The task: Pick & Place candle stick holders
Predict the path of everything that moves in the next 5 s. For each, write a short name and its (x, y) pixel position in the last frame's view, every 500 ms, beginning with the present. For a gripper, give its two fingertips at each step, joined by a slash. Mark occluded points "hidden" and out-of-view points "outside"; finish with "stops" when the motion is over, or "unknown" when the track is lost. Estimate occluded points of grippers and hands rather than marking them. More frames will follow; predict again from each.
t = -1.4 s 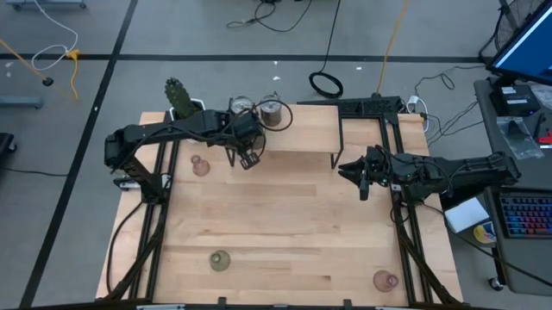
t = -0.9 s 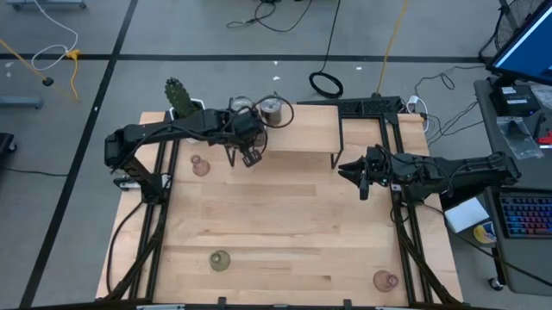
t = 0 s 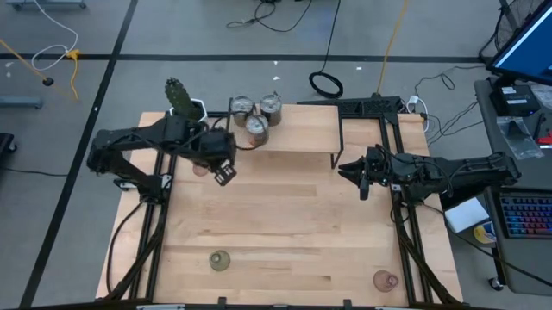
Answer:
pink glass candlestick holder: (199, 165) hidden hidden hidden (199, 165) (199, 165) (199, 165) (197, 164) (231, 177) (259, 188) (277, 190)
robot's left gripper: (220, 162)/(220, 163) (196, 168)/(197, 169) (191, 161)/(199, 168) (194, 161)/(202, 170) (194, 158)/(201, 166) (192, 164)/(199, 172) (194, 165)/(195, 167) (186, 169)/(187, 170) (219, 176)/(220, 177) (254, 185)/(255, 186) (270, 186)/(271, 187)
robot's right gripper: (338, 171)/(339, 167) (338, 171)/(339, 168) (338, 171)/(339, 168) (338, 171)/(339, 168) (338, 171)/(339, 168) (338, 171)/(339, 168) (338, 171)/(339, 167) (338, 171)/(339, 167) (328, 175)/(328, 170) (300, 180)/(301, 171) (284, 188)/(286, 172)

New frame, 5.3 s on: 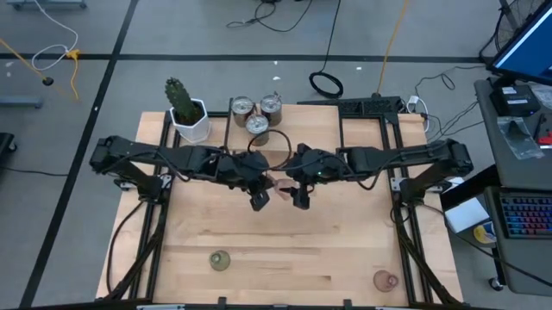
pink glass candlestick holder: (280, 188) (282, 184) (283, 183) (283, 183) (284, 178) (290, 153) (296, 129) (303, 114) (311, 113) (319, 112) (324, 111)
robot's left gripper: (273, 183)/(274, 185) (280, 182)/(281, 183) (282, 187)/(282, 189) (283, 188)/(283, 189) (282, 186)/(284, 192) (275, 181)/(278, 191) (245, 183)/(251, 193) (237, 188)/(244, 197) stops
robot's right gripper: (279, 188)/(282, 170) (276, 189)/(279, 171) (278, 192)/(280, 177) (279, 190)/(280, 181) (280, 189)/(281, 182) (283, 187)/(284, 180) (288, 142)/(291, 136) (291, 111)/(295, 106) (297, 104)/(302, 100) (309, 96)/(314, 93) (318, 98)/(324, 96)

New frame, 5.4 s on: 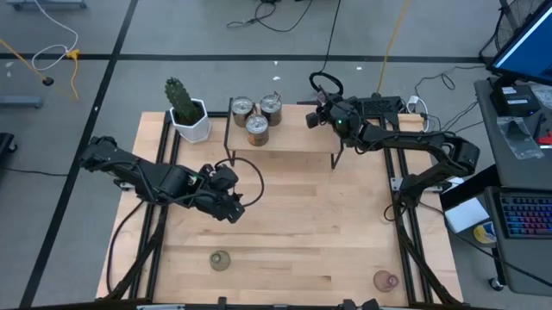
robot's right gripper: (318, 99)/(324, 97) (320, 103)/(326, 101) (318, 104)/(325, 101) (320, 105)/(327, 102) (321, 106)/(328, 103) (319, 108)/(330, 103) (325, 100)/(337, 95) (321, 137)/(325, 127) (358, 204)/(357, 204) (369, 225)/(372, 226) (366, 246)/(369, 241)

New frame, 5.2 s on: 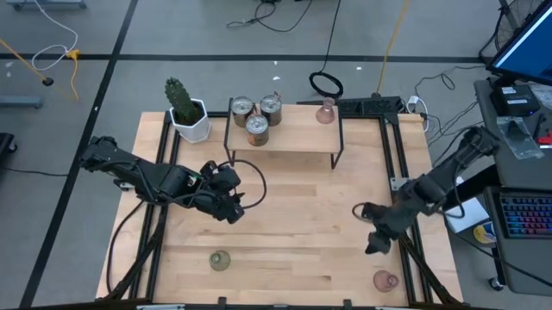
pink glass candlestick holder: (386, 281) (386, 281) (386, 281) (386, 282) (386, 283) (386, 284) (382, 285) (371, 277) (345, 247) (321, 220) (307, 209)
robot's left gripper: (239, 183)/(246, 193) (238, 190)/(245, 200) (241, 194)/(248, 204) (241, 194)/(248, 204) (241, 194)/(248, 204) (241, 194)/(248, 205) (241, 194)/(248, 205) (241, 194)/(248, 205) (250, 196)/(255, 208) (287, 211)/(288, 225) (306, 210)/(306, 222)
robot's right gripper: (367, 254)/(371, 248) (393, 271)/(398, 259) (402, 282)/(406, 269) (398, 276)/(402, 263) (394, 274)/(399, 261) (390, 282)/(395, 270) (388, 284)/(392, 273) (376, 269)/(376, 268) (352, 247)/(353, 246) (323, 214)/(324, 213) (315, 206)/(315, 205)

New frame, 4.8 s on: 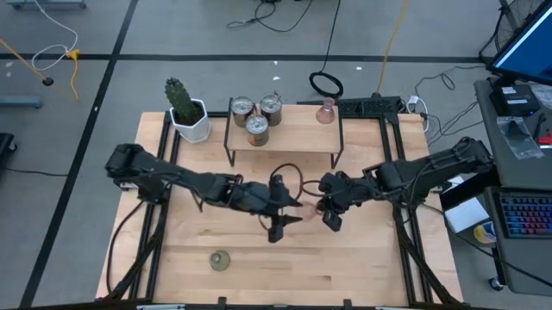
robot's left gripper: (302, 207)/(303, 220) (312, 211)/(313, 223) (307, 205)/(309, 217) (311, 208)/(313, 220) (312, 210)/(314, 224) (312, 215)/(313, 225) (312, 215)/(314, 224) (304, 212)/(305, 221) stops
robot's right gripper: (317, 208)/(317, 207) (313, 207)/(313, 206) (315, 210)/(315, 209) (309, 216)/(309, 214) (304, 216)/(304, 215) (309, 217)/(309, 216) (309, 217)/(310, 214) (307, 216)/(307, 212) (306, 209)/(306, 206) stops

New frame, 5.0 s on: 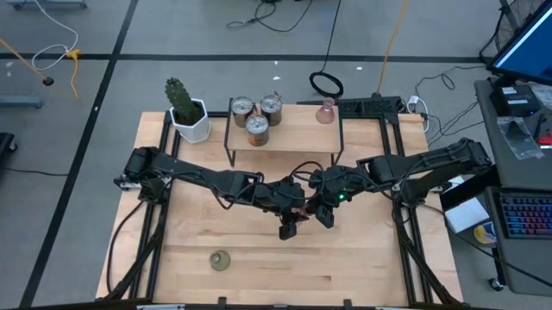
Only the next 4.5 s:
pink glass candlestick holder: (301, 211) (300, 212) (299, 213) (296, 215) (286, 220) (283, 221) (300, 185) (312, 136) (312, 123) (315, 122)
robot's left gripper: (301, 214)/(302, 222) (301, 215)/(302, 223) (303, 215)/(304, 223) (300, 217)/(301, 225) (289, 220)/(290, 227) (285, 223)/(286, 231) (318, 190)/(321, 197) (314, 120)/(320, 124) (317, 116)/(323, 121) (316, 109)/(323, 112)
robot's right gripper: (306, 212)/(307, 208) (307, 212)/(308, 210) (310, 210)/(310, 208) (305, 217)/(306, 214) (308, 218)/(309, 213) (314, 216)/(315, 211) (343, 214)/(343, 208) (350, 206)/(349, 199) (348, 196)/(349, 190) (355, 196)/(355, 190)

